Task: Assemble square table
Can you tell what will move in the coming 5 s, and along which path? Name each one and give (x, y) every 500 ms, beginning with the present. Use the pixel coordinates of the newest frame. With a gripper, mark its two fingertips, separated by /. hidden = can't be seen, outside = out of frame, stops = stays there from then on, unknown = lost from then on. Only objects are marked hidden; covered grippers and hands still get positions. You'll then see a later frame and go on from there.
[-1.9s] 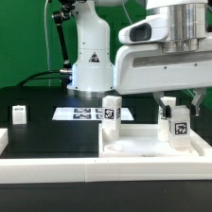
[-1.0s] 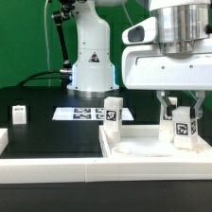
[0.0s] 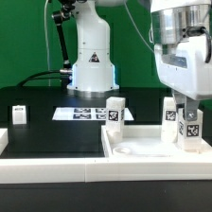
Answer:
gripper: (184, 115)/(190, 119) (181, 114)/(194, 121) (178, 116)/(207, 122) (172, 118)/(209, 121) (170, 118)/(210, 119) (169, 118)/(208, 117) (179, 118)/(197, 118) (180, 117)/(198, 118) (184, 117)/(197, 120) (184, 116)/(192, 120) (188, 117)/(192, 121)

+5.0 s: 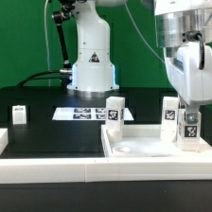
gripper: (188, 117)/(192, 121) (183, 116)/(203, 125) (179, 118)/(210, 124) (174, 119)/outside (171, 121)/(210, 121) (173, 121)/(206, 121) (181, 121)/(199, 121) (181, 121)/(198, 123) (183, 121)/(195, 124) (187, 121)/(193, 125) (183, 120)/(196, 127)

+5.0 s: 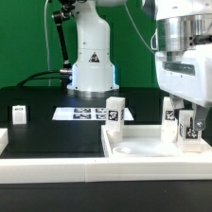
gripper: (183, 120)/(196, 127) (177, 119)/(207, 127) (173, 119)/(210, 124) (175, 120)/outside (173, 121)/outside (183, 121)/(201, 120) (184, 120)/(202, 121) (185, 120)/(200, 122) (188, 119)/(196, 122) (189, 119)/(196, 123) (179, 118)/(200, 126)

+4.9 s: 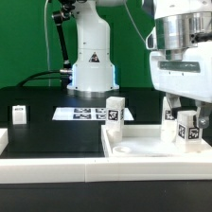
gripper: (181, 118)/(198, 126) (176, 119)/(208, 124) (178, 121)/outside (176, 122)/outside (173, 121)/(210, 119) (171, 121)/(208, 117) (181, 120)/(198, 119) (181, 119)/(199, 120) (182, 118)/(197, 121) (182, 118)/(192, 121) (179, 118)/(191, 123)

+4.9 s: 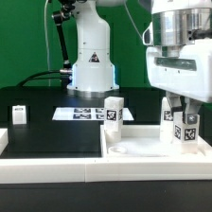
white tagged table leg: (186, 132) (187, 132) (187, 132) (187, 132) (187, 132) (186, 132) (185, 132) (177, 132) (170, 132) (168, 132) (167, 132)
white square tabletop: (150, 145) (150, 145) (150, 145) (150, 145) (150, 145) (150, 145) (148, 145) (143, 144) (138, 143) (137, 143) (136, 143)
gripper: (180, 118)/(189, 122) (173, 120)/(205, 126) (171, 121)/(210, 125) (174, 124)/outside (172, 125)/outside (170, 125)/(202, 123) (177, 125)/(195, 124) (171, 124)/(189, 125) (161, 123)/(178, 125) (150, 119)/(190, 123) (139, 107)/(179, 109)

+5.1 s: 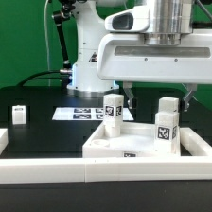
gripper: (138, 108)/(179, 110) (130, 107)/(169, 107) (105, 102)/(141, 99) (76, 100)/(112, 98) (37, 101)/(72, 100) (12, 104)/(46, 103) (6, 106)/(39, 105) (6, 108)/(38, 106) (6, 111)/(37, 110) (5, 111)/(35, 108) (9, 111)/(37, 108)

